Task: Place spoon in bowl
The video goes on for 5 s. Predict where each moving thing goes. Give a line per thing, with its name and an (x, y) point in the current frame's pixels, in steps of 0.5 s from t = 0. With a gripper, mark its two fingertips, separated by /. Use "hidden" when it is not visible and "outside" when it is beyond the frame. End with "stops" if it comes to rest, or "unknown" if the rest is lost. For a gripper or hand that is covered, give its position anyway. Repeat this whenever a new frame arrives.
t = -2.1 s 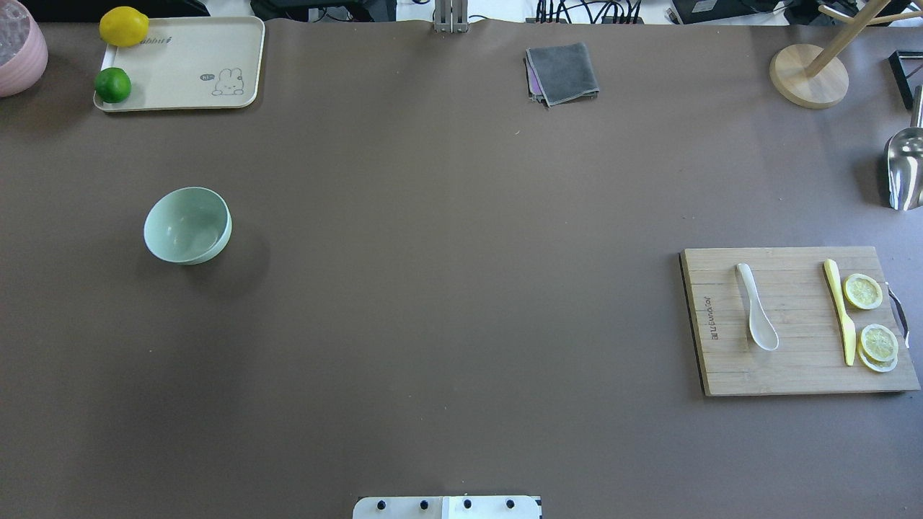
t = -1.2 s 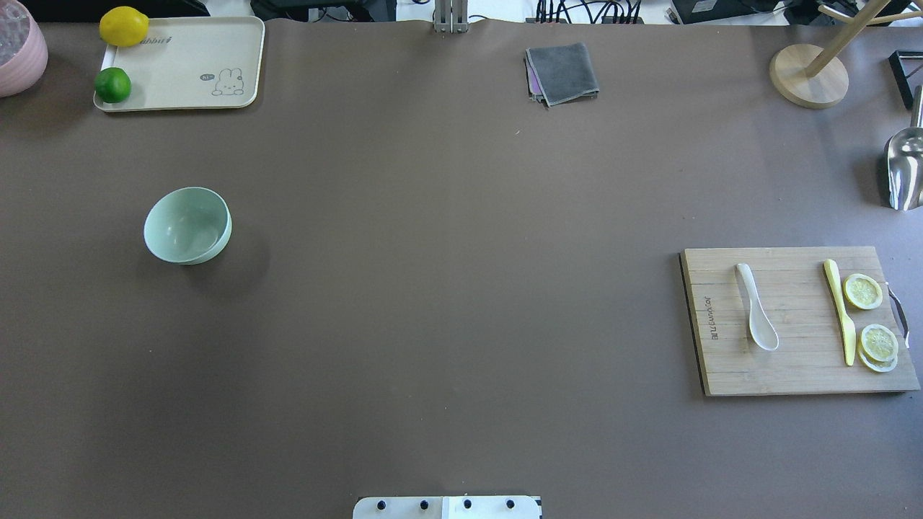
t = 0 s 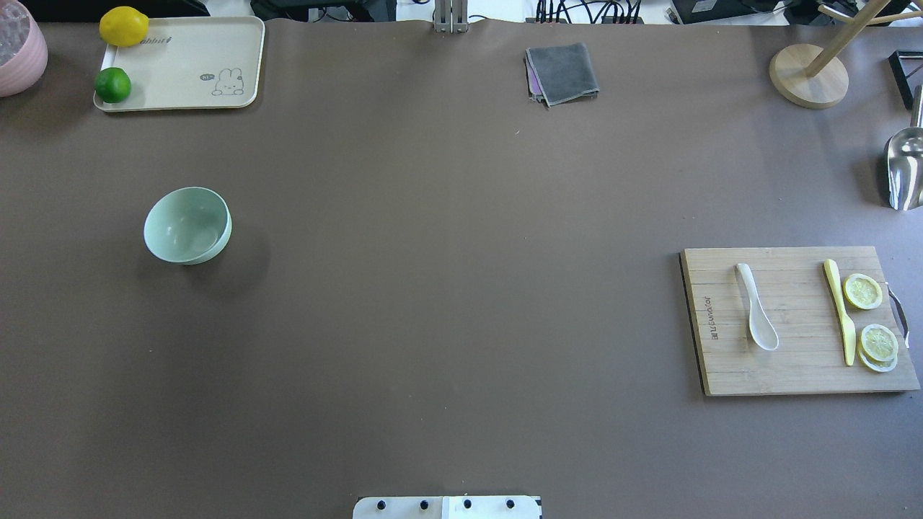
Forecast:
light green bowl: (187, 226) (187, 226) (187, 226) (187, 226) (199, 220) (264, 205) (351, 215) (404, 242) (453, 267) stops
robot's left gripper: outside outside/(38, 156) (95, 186)/(138, 196) (142, 204)/(175, 211) (171, 212)/(172, 212) (219, 190)/(221, 190) (316, 212)/(318, 213) (390, 258)/(392, 258) (411, 260)/(414, 260) (370, 229)/(407, 233) (244, 175)/(298, 188)
robot's right gripper: outside (838, 156)/(897, 151) (806, 168)/(865, 166) (805, 168)/(863, 165) (805, 168)/(864, 166) (806, 169)/(865, 167) (808, 170)/(866, 168) (808, 171)/(867, 169) (802, 171)/(860, 171) (779, 178)/(837, 179) (730, 226)/(787, 228)

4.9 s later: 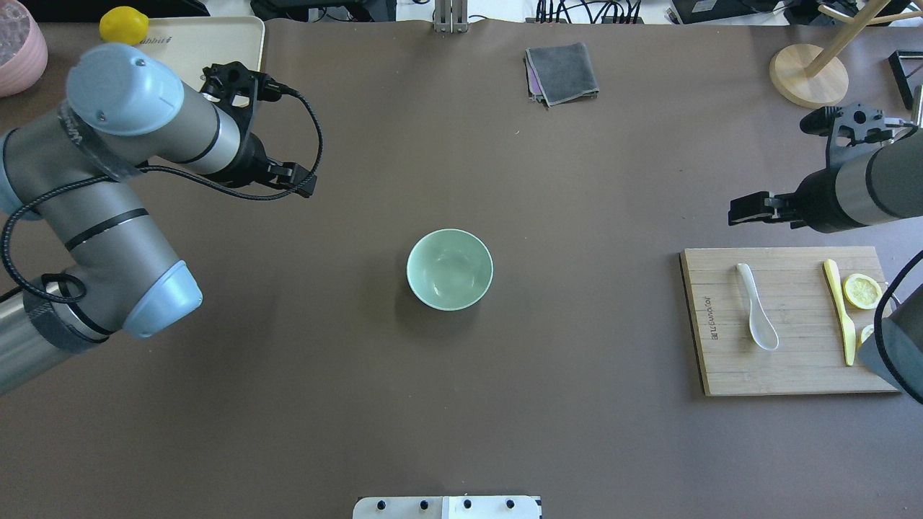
white ceramic spoon: (759, 310) (759, 310) (759, 310) (759, 311) (760, 312) (753, 309) (696, 297) (575, 279) (504, 270) (483, 267) (462, 265)
robot's left gripper: (255, 179)/(309, 191) (226, 169)/(279, 184) (225, 168)/(278, 183) (225, 169)/(278, 183) (224, 170)/(278, 184) (223, 171)/(276, 185) (214, 169)/(266, 185) (136, 136)/(189, 157) (109, 132)/(161, 153) (103, 137)/(156, 157) (103, 138)/(155, 158)
robot's right gripper: (733, 218)/(790, 221) (727, 260)/(780, 260) (725, 270)/(766, 269) (736, 269)/(743, 269) (740, 274)/(748, 273) (731, 268)/(736, 268) (661, 244)/(666, 245) (569, 218)/(573, 220) (487, 208)/(491, 211) (483, 192)/(487, 195) (475, 194)/(479, 198)

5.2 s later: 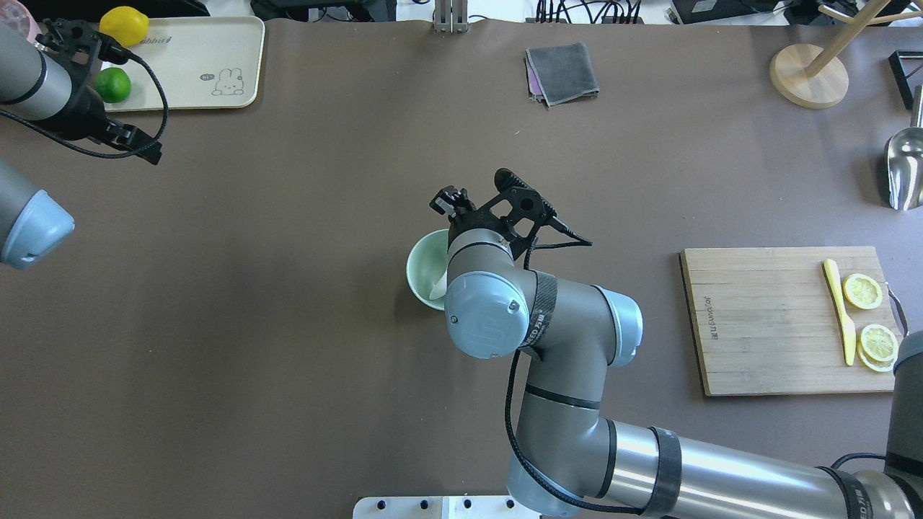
robot's left gripper: (103, 138)/(155, 158) (99, 134)/(152, 153) outside/(43, 107) outside outside outside outside stops
robot's right gripper: (464, 195)/(483, 209) (462, 191)/(516, 220) (578, 174)/(642, 183) (744, 158)/(810, 148) outside outside outside stops

